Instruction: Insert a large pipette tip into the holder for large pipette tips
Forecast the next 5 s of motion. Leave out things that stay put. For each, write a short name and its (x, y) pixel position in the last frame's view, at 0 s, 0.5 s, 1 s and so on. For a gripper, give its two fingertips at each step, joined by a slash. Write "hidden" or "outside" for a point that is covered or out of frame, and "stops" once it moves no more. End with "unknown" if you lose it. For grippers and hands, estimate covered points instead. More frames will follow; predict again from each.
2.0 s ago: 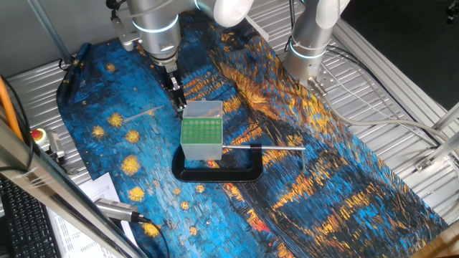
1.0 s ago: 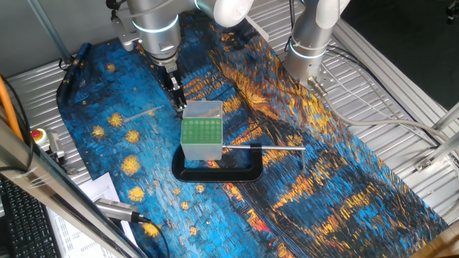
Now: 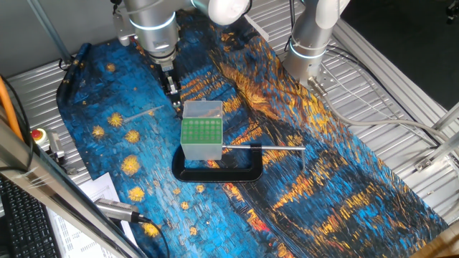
gripper: (177, 106)/(172, 91) (173, 99)/(172, 96) (162, 96)/(162, 96) (154, 102)/(154, 102) (143, 105)/(143, 105) (143, 105)/(143, 105) (142, 106)/(142, 106) (142, 106)/(142, 106) (137, 103)/(137, 103) (132, 106)/(132, 106) (133, 109)/(133, 109)

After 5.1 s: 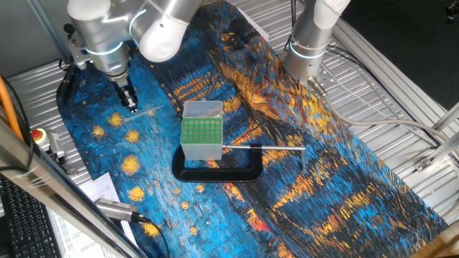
gripper: (134, 111)/(133, 109) (135, 114)/(133, 110) (136, 114)/(134, 110) (135, 115)/(133, 111) (131, 118)/(129, 114) (131, 120)/(129, 116) (130, 122)/(128, 118) (130, 122)/(128, 118) (130, 122)/(128, 118) (129, 121)/(128, 119) (128, 116)/(127, 114)

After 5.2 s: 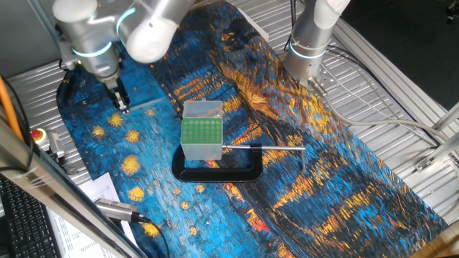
large clear pipette tip: (141, 106) (145, 101) (151, 100) (153, 101) (152, 99) (151, 97) (149, 106) (148, 113) (148, 119) (152, 125) (159, 131)
gripper: (128, 112)/(127, 110) (133, 106)/(132, 103) (134, 109)/(133, 106) (138, 109)/(137, 107) (138, 109)/(136, 107) (140, 111)/(138, 109) (144, 121)/(141, 120) (149, 124)/(146, 124) (151, 124)/(148, 125) (158, 127)/(154, 128) (168, 135)/(165, 137)

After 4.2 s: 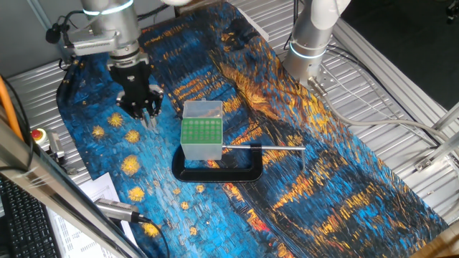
large clear pipette tip: (148, 121) (155, 127) (161, 133) (166, 136) (172, 137) (175, 140) (176, 144) (179, 143) (187, 140) (192, 138) (197, 135)
gripper: (153, 125)/(149, 126) (162, 130)/(159, 131) (171, 135)/(168, 137) (172, 136)/(169, 138) (183, 133)/(179, 135) (188, 132)/(185, 134) (188, 141)/(184, 143) (191, 141)/(188, 143) (201, 134)/(198, 137) (210, 131)/(207, 133) (212, 129)/(209, 132)

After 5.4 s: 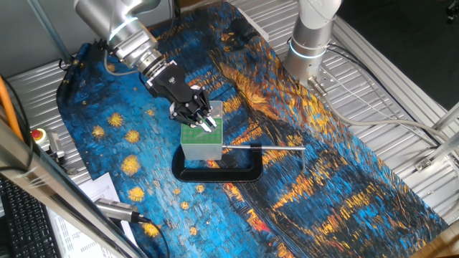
large clear pipette tip: (201, 133) (201, 133) (202, 133) (200, 134) (198, 136) (196, 140) stops
gripper: (214, 128)/(212, 131) (215, 128)/(212, 131) (214, 128)/(212, 130) (212, 128)/(209, 130) (209, 128)/(207, 131) (210, 126)/(204, 132) (212, 117)/(204, 126) (216, 116)/(205, 126) (212, 121)/(204, 124) (209, 121)/(200, 122) (206, 124)/(198, 123)

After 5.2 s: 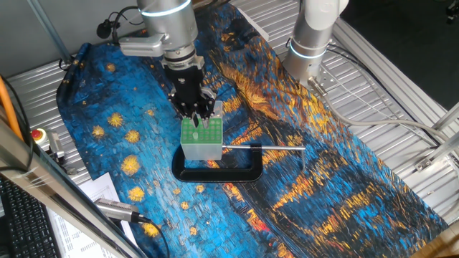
gripper: (206, 125)/(197, 124) (206, 124)/(197, 124) (205, 124)/(198, 124) (197, 120)/(197, 120) (187, 107)/(185, 105) (180, 95)/(177, 90) (179, 94)/(177, 89) (174, 91)/(172, 87) (168, 84)/(166, 79) (164, 86)/(162, 82) (164, 87)/(161, 82)

